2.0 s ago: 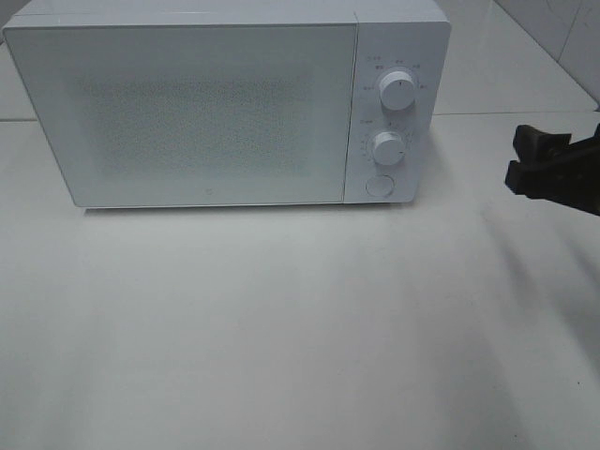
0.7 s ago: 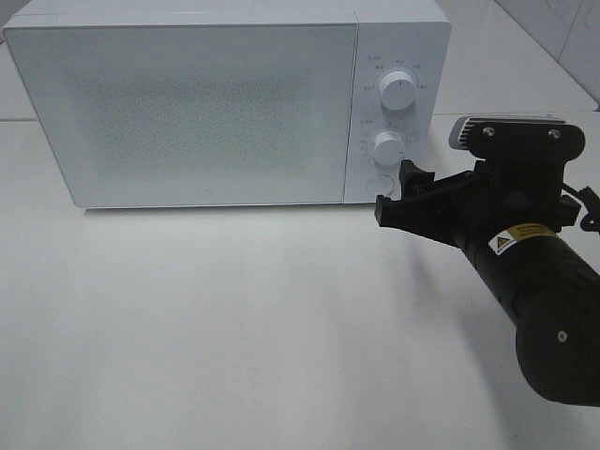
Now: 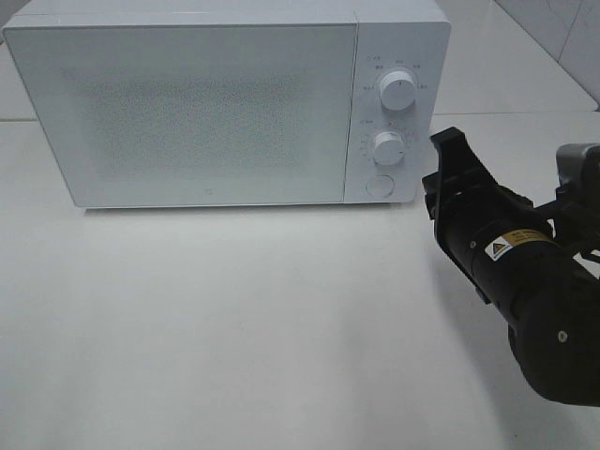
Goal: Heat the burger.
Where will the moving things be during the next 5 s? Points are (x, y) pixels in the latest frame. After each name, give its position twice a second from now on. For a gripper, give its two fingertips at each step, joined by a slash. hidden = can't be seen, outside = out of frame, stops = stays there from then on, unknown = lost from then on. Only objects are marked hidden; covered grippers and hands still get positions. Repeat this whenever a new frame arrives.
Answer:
white microwave door: (192, 116) (192, 116) (192, 116) (192, 116) (192, 116) (192, 116) (192, 116) (192, 116) (170, 142) (142, 174) (108, 206)
right gripper: (427, 178)/(430, 184) (424, 182)/(426, 189) (394, 190)/(396, 197) (375, 193)/(377, 200) (371, 188)/(373, 195) (370, 185)/(372, 191) (372, 183)/(374, 190) (375, 181)/(376, 188) (375, 180)/(377, 187) stops

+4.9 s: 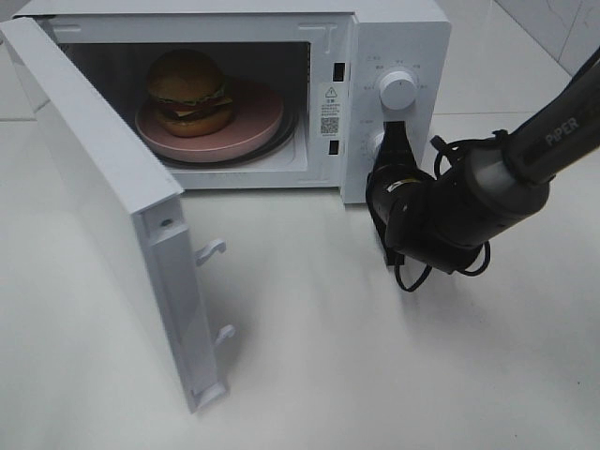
white microwave door: (117, 202) (62, 228) (53, 233) stops
right gripper: (375, 178)/(377, 185) (390, 180)/(393, 186) (406, 210)/(410, 213) (395, 242)/(401, 236) (397, 263)/(406, 251) (397, 218)/(416, 199) (404, 235)/(425, 203) (390, 252)/(413, 219) (341, 233)/(361, 202) (292, 211)/(307, 181) (261, 200)/(271, 168)

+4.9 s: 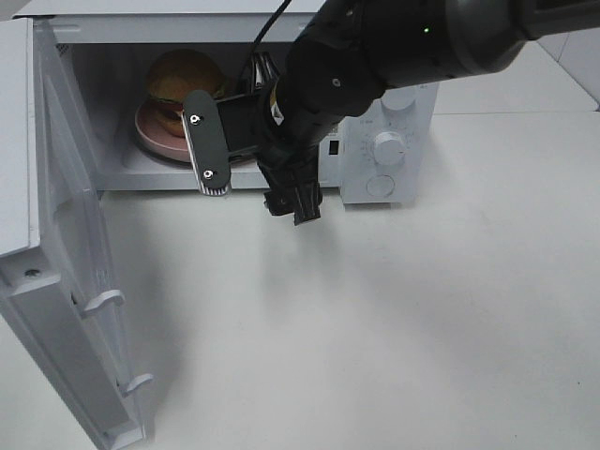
burger: (189, 94) (189, 94) (189, 94) (189, 94) (191, 94) (195, 97) (200, 100) (204, 104) (201, 118) (212, 132) (243, 135)
pink plate: (209, 120) (209, 120) (209, 120) (209, 120) (212, 122) (217, 127) (221, 132) (226, 138) (225, 150) (238, 166) (268, 174)
right gripper: (266, 202)/(277, 171) (245, 195)/(255, 159) (234, 186)/(244, 150) (232, 181)/(243, 146) (234, 169)/(241, 148) (239, 164)/(241, 153) (243, 169)/(245, 158) (247, 173)/(249, 163) (256, 188)/(258, 178) (281, 206)/(282, 195) (318, 214)/(320, 202)

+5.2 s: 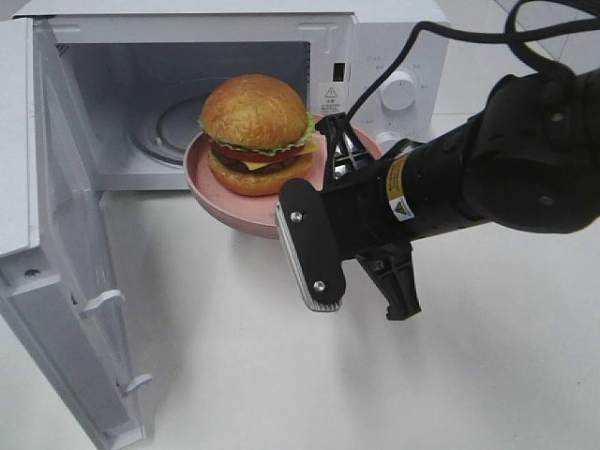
burger: (258, 135) (310, 136) (376, 142) (487, 150) (594, 148) hidden hidden hidden hidden hidden hidden
pink plate: (283, 176) (336, 183) (406, 194) (515, 210) (598, 202) hidden hidden hidden hidden hidden hidden
right gripper: (336, 216)/(337, 204) (387, 237)/(391, 224) (450, 264)/(454, 252) (562, 281)/(567, 268) outside outside outside outside outside outside (593, 324)/(595, 312)

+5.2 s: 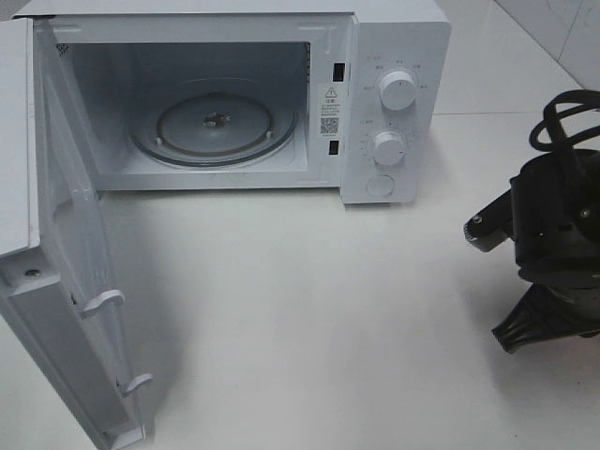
pink plate: hidden (598, 317) (598, 331) stops
right gripper: (593, 324)/(595, 312) (581, 339)/(585, 328) (587, 367)/(594, 351) (578, 367)/(595, 341) (564, 348)/(597, 314) (547, 322)/(598, 283) outside outside outside outside outside

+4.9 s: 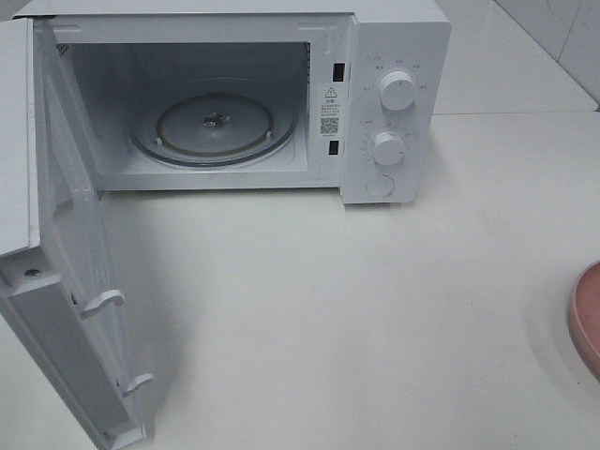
white microwave door: (53, 233) (53, 233) (53, 233) (53, 233) (53, 233) (53, 233) (53, 233) (54, 232) (57, 232) (154, 174) (187, 141)
left gripper: outside outside outside outside outside outside outside outside outside (119, 169)/(123, 180) (140, 152)/(144, 163)

